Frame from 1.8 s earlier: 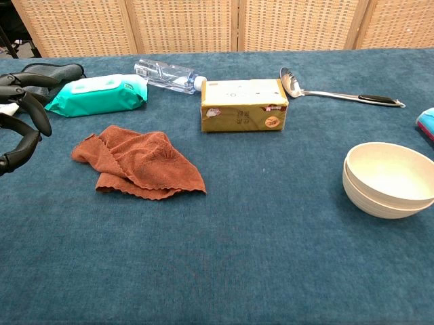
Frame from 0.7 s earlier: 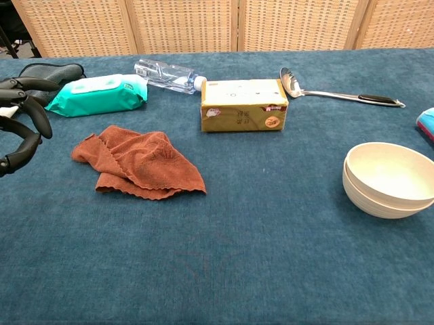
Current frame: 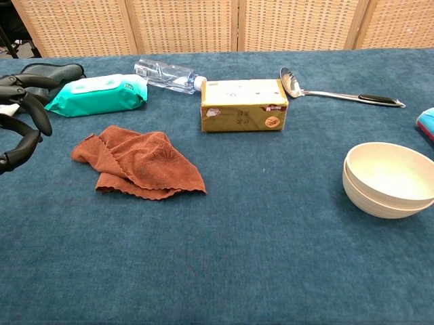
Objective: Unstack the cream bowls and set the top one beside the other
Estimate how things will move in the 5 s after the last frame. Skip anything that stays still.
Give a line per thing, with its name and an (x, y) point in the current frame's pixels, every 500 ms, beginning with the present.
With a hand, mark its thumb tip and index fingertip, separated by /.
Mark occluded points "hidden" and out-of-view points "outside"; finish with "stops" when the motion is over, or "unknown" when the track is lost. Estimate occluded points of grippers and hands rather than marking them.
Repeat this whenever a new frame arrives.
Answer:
left robot hand: (37, 131)/(50, 135) (22, 102)/(35, 106) (6, 79)/(19, 82) (0, 68)/(11, 71) (0, 68)/(9, 72) (0, 72)/(12, 75) (0, 71)/(12, 75) (0, 70)/(11, 73) (1, 73)/(14, 76) (9, 82)/(22, 86) (15, 89)/(29, 93)
right robot hand: outside outside outside outside outside outside outside (433, 242)/(418, 181) (426, 242)/(406, 186) (418, 239)/(398, 189) (412, 218)/(398, 186)

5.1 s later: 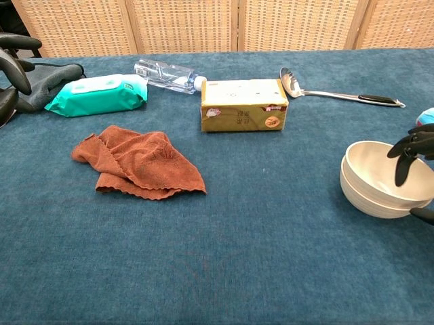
cream bowl: (391, 175) (391, 175) (390, 175) (389, 177) (387, 176) (380, 154) (374, 133) (360, 122) (338, 121) (323, 126) (311, 136)
left robot hand: (15, 90)/(29, 94) (14, 87)/(27, 91) (9, 81)/(23, 85) (8, 80)/(22, 84) (8, 80)/(22, 84) (8, 79)/(22, 84) (5, 76)/(19, 80) (1, 72)/(16, 75) (8, 82)/(22, 85) (10, 84)/(24, 88) (8, 81)/(21, 85)
right robot hand: (411, 211)/(398, 186) (413, 213)/(406, 192) (409, 215)/(410, 197) (407, 212)/(411, 199) (406, 210)/(412, 200) (396, 187)/(402, 177) (390, 164)/(396, 154) (373, 152)/(380, 142) (349, 147)/(354, 139) (332, 152)/(336, 143) (321, 161)/(325, 151)

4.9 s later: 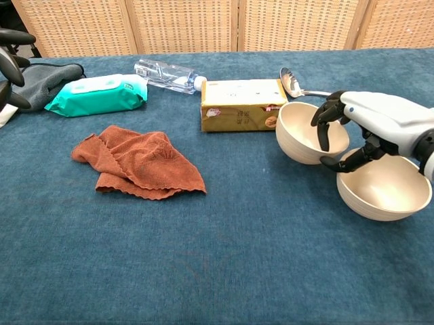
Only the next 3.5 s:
cream bowl: (312, 133) (308, 145) stops
left robot hand: (9, 82)/(22, 86) (4, 76)/(17, 80) (3, 75)/(16, 79) (6, 80)/(20, 84) (14, 90)/(27, 94) (25, 106)/(39, 109) (32, 115)/(45, 118) (33, 116)/(46, 120)
right robot hand: (321, 159)/(325, 150) (319, 169)/(321, 152) (317, 168)/(308, 135) (313, 142)/(299, 104) (362, 115)/(342, 68) outside outside outside

